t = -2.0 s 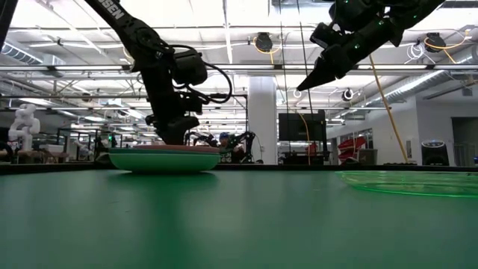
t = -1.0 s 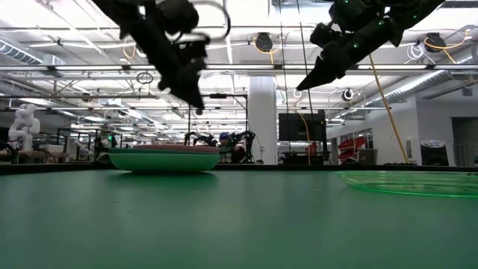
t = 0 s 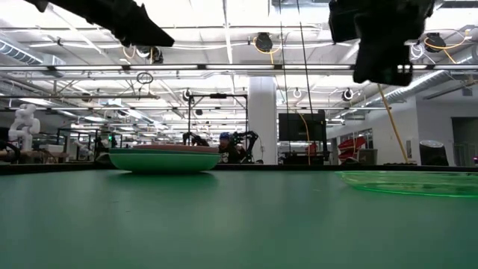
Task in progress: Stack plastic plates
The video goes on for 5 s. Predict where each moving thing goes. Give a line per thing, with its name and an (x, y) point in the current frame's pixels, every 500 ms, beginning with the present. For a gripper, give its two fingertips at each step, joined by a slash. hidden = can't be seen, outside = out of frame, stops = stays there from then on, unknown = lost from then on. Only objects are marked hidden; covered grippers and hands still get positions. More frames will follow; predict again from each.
translucent green plastic plate: (426, 183) (426, 183) (426, 183) (426, 183) (424, 182) (421, 180) (419, 179) (376, 169) (323, 158) (268, 138) (222, 104)
robot's left gripper: (173, 43)/(174, 41) (162, 52)/(162, 51) (140, 36)/(140, 34) (130, 33)/(130, 31) stops
robot's right gripper: (353, 76)/(353, 76) (403, 88)/(403, 88) (422, 119)/(426, 121) (410, 143)/(410, 145) (426, 178)/(419, 175) (408, 178)/(406, 178) (405, 178)/(405, 178) (403, 177)/(403, 177) (350, 161)/(350, 161) (293, 130)/(293, 130) (260, 113)/(260, 113)

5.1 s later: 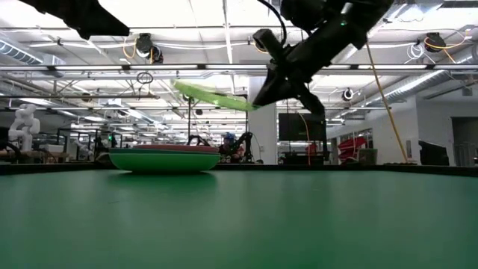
translucent green plastic plate: (217, 96) (202, 99) (188, 113) (183, 133) hidden hidden hidden hidden hidden hidden hidden
robot's left gripper: (130, 34)/(130, 32) (134, 22)/(134, 19) (134, 22)/(134, 19) (134, 24)/(133, 22) (134, 24)/(133, 22) (134, 24)/(133, 22) (130, 34)/(129, 32) (141, 61)/(142, 58) (177, 91)/(179, 90) (193, 119)/(195, 119) (186, 142)/(188, 143)
robot's right gripper: (253, 106)/(253, 106) (233, 92)/(233, 92) (212, 115)/(212, 115) (214, 137)/(214, 137) (215, 137)/(216, 138) (211, 134)/(218, 139) (195, 111)/(200, 115) (201, 125)/(202, 126) (239, 87)/(239, 89) (254, 114)/(253, 114) (252, 112)/(251, 113)

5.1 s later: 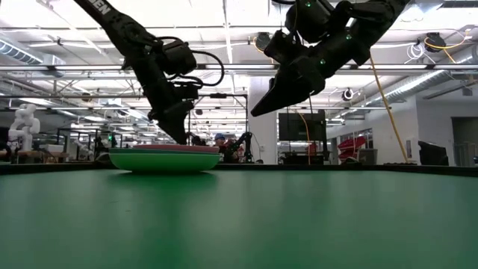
robot's left gripper: (184, 144)/(186, 144) (178, 148)/(180, 148) (163, 154)/(164, 155) (158, 151)/(160, 152) (184, 122)/(186, 122) (188, 41)/(188, 38) (179, 37)/(178, 34) (172, 43)/(171, 40) (171, 46)/(169, 43) (168, 49)/(166, 46) (168, 49)/(166, 46)
robot's right gripper: (252, 112)/(251, 113) (247, 106)/(246, 106) (247, 106)/(246, 106) (246, 105)/(246, 105) (247, 107)/(247, 108) (292, 85)/(293, 92) (441, 50)/(448, 56) outside outside outside outside

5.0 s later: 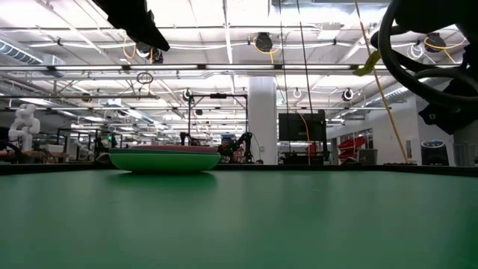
translucent teal plastic plate: hidden hidden hidden (450, 148) (378, 128) (294, 116) (217, 110) (183, 129) (172, 133) hidden hidden
robot's left gripper: (168, 49)/(166, 46) (168, 49)/(166, 46) (168, 49)/(166, 46) (169, 49)/(168, 47) (168, 47)/(168, 46) (139, 26)/(139, 25) (122, 29)/(122, 28) (115, 31)/(116, 29) stops
robot's right gripper: outside outside outside (469, 131)/(469, 131) (381, 121)/(381, 121) (300, 107)/(300, 107) (223, 109)/(223, 109) (203, 132)/(203, 132) (194, 134)/(194, 134) (191, 132)/(190, 130) (164, 104)/(165, 102)

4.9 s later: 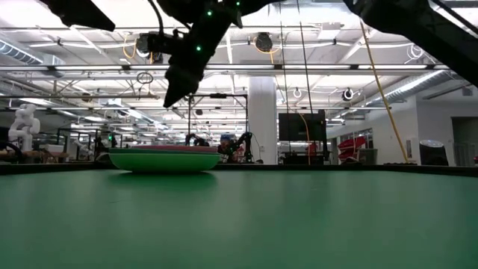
robot's left gripper: (116, 30)/(116, 28) (116, 41)/(116, 38) (118, 30)/(117, 25) (109, 20)/(106, 14) (124, 18)/(122, 14) (133, 25)/(130, 23) (118, 41)/(117, 38) (118, 79)/(117, 77) stops
robot's right gripper: (167, 108)/(168, 105) (176, 99)/(179, 97) (174, 69)/(174, 68) (233, 79)/(232, 79) (293, 72)/(293, 73) (348, 50)/(347, 51) (371, 53)/(370, 54) (372, 67)/(370, 68) (370, 74)/(369, 75) stops

